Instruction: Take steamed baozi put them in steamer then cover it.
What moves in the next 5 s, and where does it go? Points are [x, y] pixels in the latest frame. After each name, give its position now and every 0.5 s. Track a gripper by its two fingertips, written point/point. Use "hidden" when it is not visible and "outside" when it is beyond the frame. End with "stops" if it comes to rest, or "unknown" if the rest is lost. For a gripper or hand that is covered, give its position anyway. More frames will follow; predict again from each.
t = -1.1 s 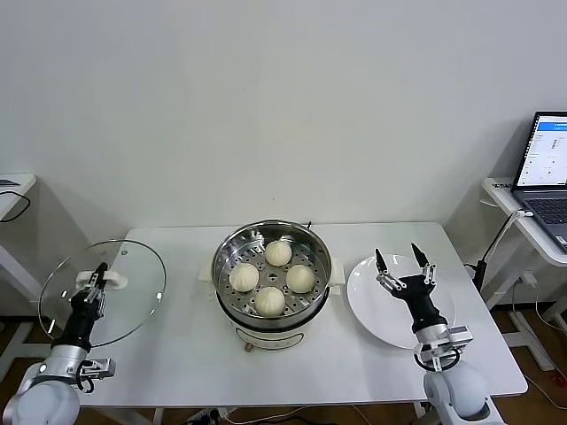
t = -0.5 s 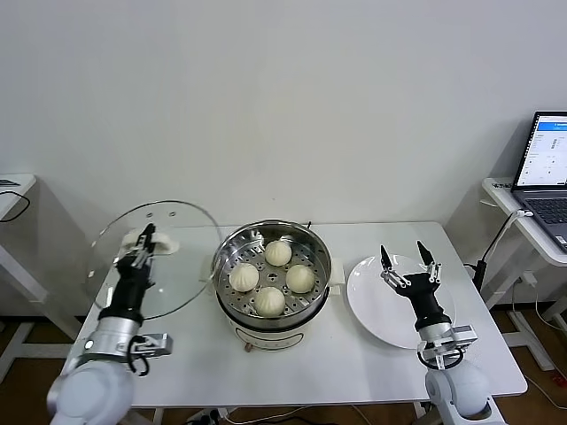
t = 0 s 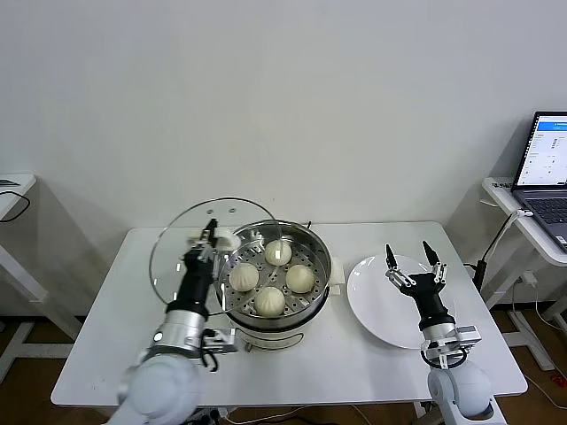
glass lid with white handle: [215, 257] [255, 259] [271, 260] [272, 261] [269, 261] [265, 261] [269, 264] [271, 267] stops
robot's left gripper: [208, 217]/[210, 221] [254, 220]/[256, 224] [276, 222]/[277, 226] [277, 222]/[277, 225] [273, 222]/[273, 225] [269, 226]/[270, 229] [272, 228]/[272, 232] [275, 230]/[275, 234] stops
robot's right gripper: [427, 244]/[390, 247] [428, 245]/[392, 248] [428, 248]/[392, 250] [426, 248]/[391, 251] [423, 249]/[388, 252] [419, 251]/[384, 253] [416, 252]/[382, 255] [414, 253]/[380, 256] [412, 254]/[378, 257] stops

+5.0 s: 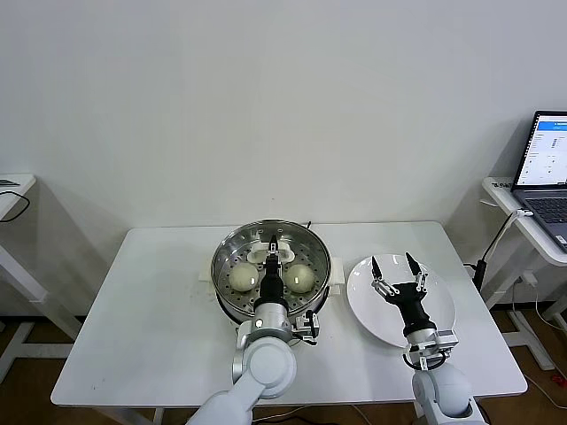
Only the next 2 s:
robot's left gripper: [274, 234]/[274, 237] [270, 228]/[272, 243] [259, 233]/[265, 258] [207, 229]/[236, 254] [148, 243]/[193, 256]
robot's right gripper: [409, 255]/[375, 259] [409, 254]/[375, 258] [408, 253]/[374, 257] [413, 250]/[379, 254] [416, 245]/[381, 250]

